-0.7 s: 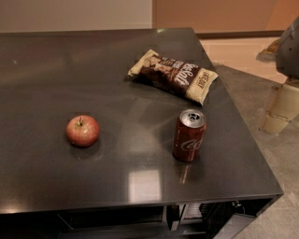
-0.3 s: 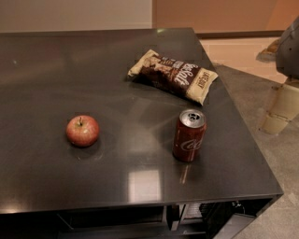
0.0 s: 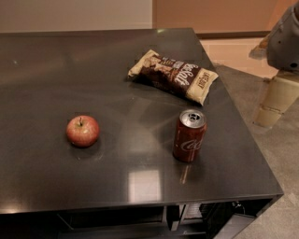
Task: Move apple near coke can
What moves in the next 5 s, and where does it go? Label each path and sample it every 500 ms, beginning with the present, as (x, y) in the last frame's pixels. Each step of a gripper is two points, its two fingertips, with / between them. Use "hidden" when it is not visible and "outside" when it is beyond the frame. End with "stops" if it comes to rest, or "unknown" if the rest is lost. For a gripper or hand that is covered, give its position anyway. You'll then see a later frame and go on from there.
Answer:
red apple: (83, 131) (83, 131) (83, 131) (83, 131) (83, 131) (83, 131) (83, 131) (83, 131) (83, 131) (87, 130) (101, 125)
robot gripper with beige fingers: (261, 128)/(253, 55) (226, 116)/(223, 49) (191, 112)/(191, 48) (160, 117)/(162, 53) (136, 130)/(141, 68) (112, 137)/(119, 76) (95, 143)/(103, 83) (84, 149)/(92, 90) (79, 154)/(86, 96) (81, 153)/(88, 100) (96, 143)/(102, 102)

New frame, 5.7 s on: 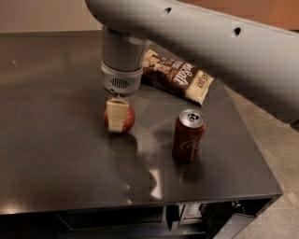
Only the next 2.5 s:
red apple: (119, 118) (149, 116) (167, 119) (170, 120) (172, 121) (174, 123)
robot gripper with beige fingers: (116, 130)/(120, 105) (145, 128)/(149, 103) (162, 131)/(166, 105) (165, 132)/(169, 107) (164, 135)/(169, 97) (163, 137)/(169, 87)

